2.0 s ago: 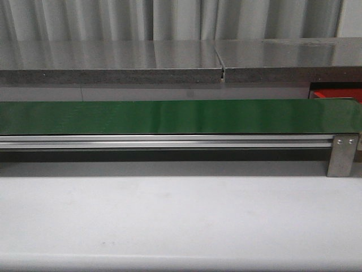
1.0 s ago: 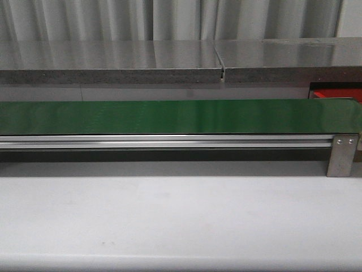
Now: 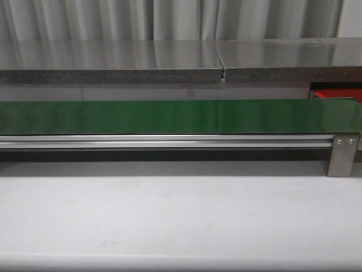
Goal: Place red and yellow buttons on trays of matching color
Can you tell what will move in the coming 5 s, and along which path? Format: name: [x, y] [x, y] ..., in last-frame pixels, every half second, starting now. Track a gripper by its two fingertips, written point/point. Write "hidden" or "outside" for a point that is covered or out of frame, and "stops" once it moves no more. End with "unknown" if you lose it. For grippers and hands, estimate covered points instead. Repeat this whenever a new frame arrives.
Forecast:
red push button: hidden hidden hidden [0, 112] [2, 103] [13, 100] [27, 100] [42, 100] [57, 100] [73, 100] [89, 100]

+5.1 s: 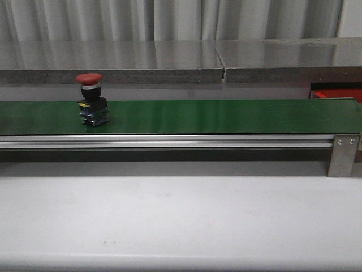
red push button: [92, 100] [109, 100] [126, 100] [142, 99] [156, 99] [171, 99] [187, 99] [202, 99] [219, 99] [236, 98] [249, 98]
yellow push button: hidden hidden [1, 102] [9, 100] [21, 100] [35, 99] [50, 99] [65, 99] [82, 99] [99, 99] [115, 98]
robot's right gripper: outside outside outside outside outside outside outside outside [247, 45]/[282, 38] [248, 78]/[281, 72] [241, 89]/[263, 85]

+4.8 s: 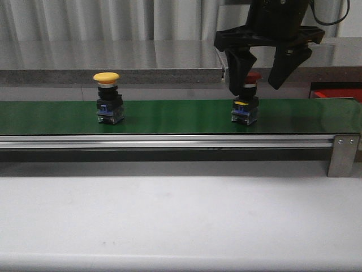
red push button: [246, 98] [255, 97] [344, 56] hidden hidden [359, 99] stops
yellow push button: [109, 99] [124, 98] [140, 98] [156, 98] [172, 98] [187, 98] [203, 97] [218, 97] [235, 97] [252, 97] [269, 97]
robot's right gripper: [238, 88]/[270, 83] [243, 87]/[263, 84] [336, 39]/[359, 37] outside outside [353, 89]/outside [359, 50]/outside outside outside [341, 2]/outside [294, 57]/[319, 56]

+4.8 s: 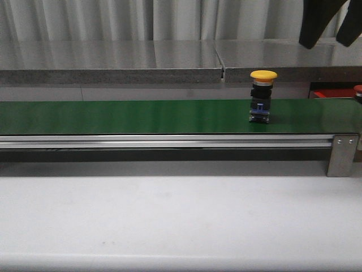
yellow push button: [262, 97] [279, 96] [291, 96] [342, 60] hidden hidden hidden hidden hidden hidden hidden
robot's right gripper: [312, 35]/[343, 33] [281, 77]/[304, 74] [275, 85]/[292, 83] [319, 38]/[339, 39] outside outside outside outside outside outside outside

